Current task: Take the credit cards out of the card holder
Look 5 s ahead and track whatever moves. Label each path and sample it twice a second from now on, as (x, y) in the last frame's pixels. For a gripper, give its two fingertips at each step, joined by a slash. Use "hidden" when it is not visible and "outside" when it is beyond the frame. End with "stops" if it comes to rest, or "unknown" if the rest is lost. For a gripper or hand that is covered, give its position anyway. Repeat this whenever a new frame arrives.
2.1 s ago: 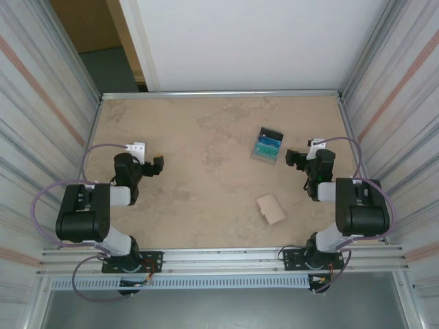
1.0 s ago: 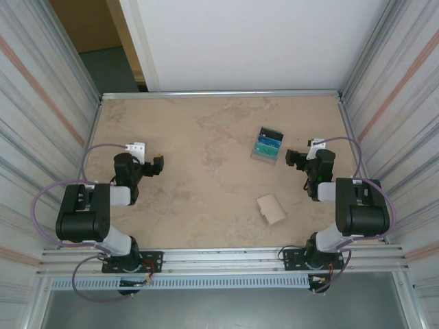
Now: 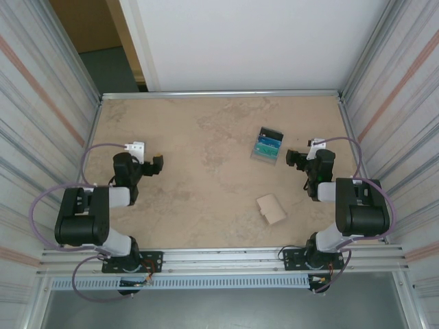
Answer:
pink card holder wallet: (272, 209) (272, 209) (272, 209) (272, 209) (272, 209) (272, 209) (271, 209) (269, 209) (268, 208) (265, 203) (259, 193)
robot's left gripper: (135, 151)/(158, 153) (121, 145)/(146, 143) (129, 150)/(152, 146) (131, 151)/(154, 146) (133, 153)/(156, 147) (134, 153)/(157, 146) (135, 154)/(157, 147) (135, 154)/(157, 147) (135, 154)/(157, 147) (138, 150)/(159, 143) (146, 146)/(168, 141)
robot's right gripper: (295, 150)/(317, 152) (301, 144)/(324, 149) (286, 162)/(310, 167) (269, 194)/(291, 195) (257, 208)/(283, 205) (258, 211)/(283, 207) (259, 211)/(283, 209) (252, 210)/(277, 209) (254, 211)/(278, 211) (254, 210)/(273, 210) (252, 195)/(268, 198)

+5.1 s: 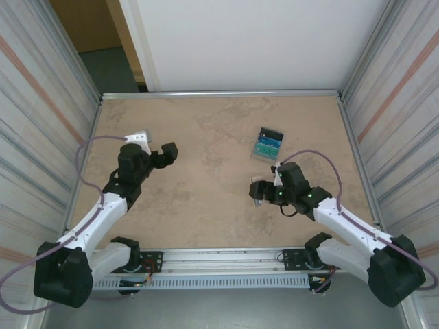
pink card holder wallet: (258, 191) (254, 180) (250, 169) (247, 164) (245, 163) (243, 162) (241, 162) (241, 162) (241, 162) (240, 162) (237, 163)
robot's left gripper: (151, 146)/(173, 143) (201, 159)/(216, 167) (232, 176)/(240, 185) (240, 171)/(248, 182) (243, 172)/(244, 174) (235, 169)/(236, 171) (233, 167)/(235, 169) (232, 166)/(237, 173) (229, 160)/(246, 182) (210, 148)/(223, 157) (224, 160)/(230, 168)
robot's right gripper: (252, 189)/(267, 193) (250, 169)/(263, 175) (243, 163)/(257, 169) (239, 160)/(253, 166) (238, 160)/(252, 166) (240, 149)/(258, 158) (236, 147)/(251, 154) (244, 152)/(246, 153) (249, 152)/(252, 153) (243, 153)/(245, 153) (240, 154)/(241, 153)

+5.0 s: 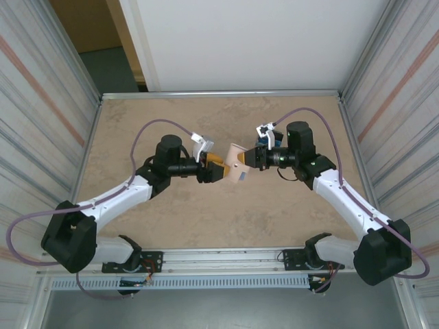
pink card holder wallet: (237, 163) (237, 162) (237, 158) (237, 156) (241, 155) (240, 155) (234, 155) (231, 156) (229, 155) (225, 153) (225, 152)
robot's right gripper: (240, 154)/(241, 153) (238, 155)/(239, 154) (237, 145)/(241, 145) (236, 142)/(239, 142) (241, 141)/(243, 142) (239, 141)/(240, 141) (233, 139)/(234, 139) (228, 141)/(228, 140) (227, 141)/(229, 140) (242, 143)/(251, 143) (235, 151)/(241, 151)

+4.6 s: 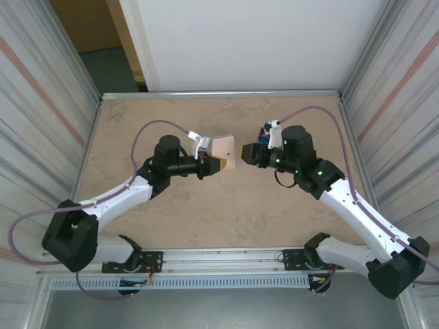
robot's right gripper: (242, 147)/(251, 147) (234, 150)/(240, 150) (227, 151)/(236, 150) (226, 150)/(236, 149) (227, 149)/(237, 149) (229, 150)/(236, 149) (232, 148)/(236, 148) (234, 148)/(234, 148) (235, 149)/(235, 149) (235, 149)/(235, 149) (244, 150)/(244, 150)

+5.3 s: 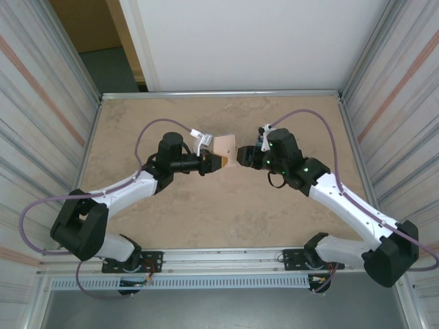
pink card holder wallet: (225, 151) (225, 152) (226, 155) (228, 156) (230, 154) (232, 151) (233, 148) (232, 145) stops
robot's left gripper: (226, 158)/(227, 159) (226, 158)/(227, 160) (227, 164)/(228, 166) (227, 163)/(228, 166) (223, 159)/(223, 162) (225, 156)/(225, 157) (226, 153)/(226, 153) (225, 149)/(225, 150) stops
robot's right gripper: (241, 150)/(254, 151) (237, 151)/(250, 150) (234, 152)/(240, 150) (236, 150)/(237, 150) (240, 150)/(241, 150) (240, 146)/(242, 146) (245, 149)/(248, 147) (250, 149)/(255, 148) (246, 147)/(250, 146) (244, 145)/(245, 145) (243, 145)/(243, 145)

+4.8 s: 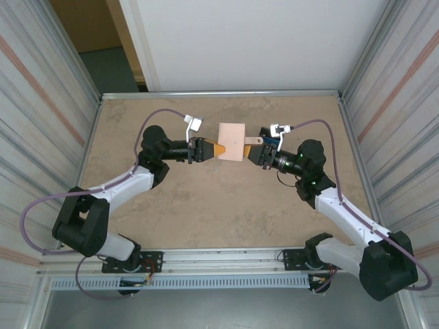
pink card holder wallet: (231, 142) (233, 145) (237, 148) (236, 148) (235, 147) (234, 147) (234, 147) (236, 146) (242, 145) stops
robot's left gripper: (225, 148)/(225, 149) (227, 149)/(227, 151) (230, 150)/(232, 157) (231, 150)/(238, 159) (229, 152)/(233, 155) (228, 154)/(229, 154) (230, 153)/(231, 153) (230, 153)/(231, 153) (234, 152)/(234, 153) (236, 154)/(236, 154) (229, 152)/(234, 156)
robot's right gripper: (243, 145)/(244, 145) (245, 148)/(245, 148) (250, 152)/(250, 152) (252, 151)/(252, 151) (253, 152)/(253, 152) (251, 152)/(251, 152) (247, 150)/(247, 150) (251, 150)/(251, 150) (257, 147)/(261, 147) (260, 146)/(260, 146) (261, 146)/(261, 146)

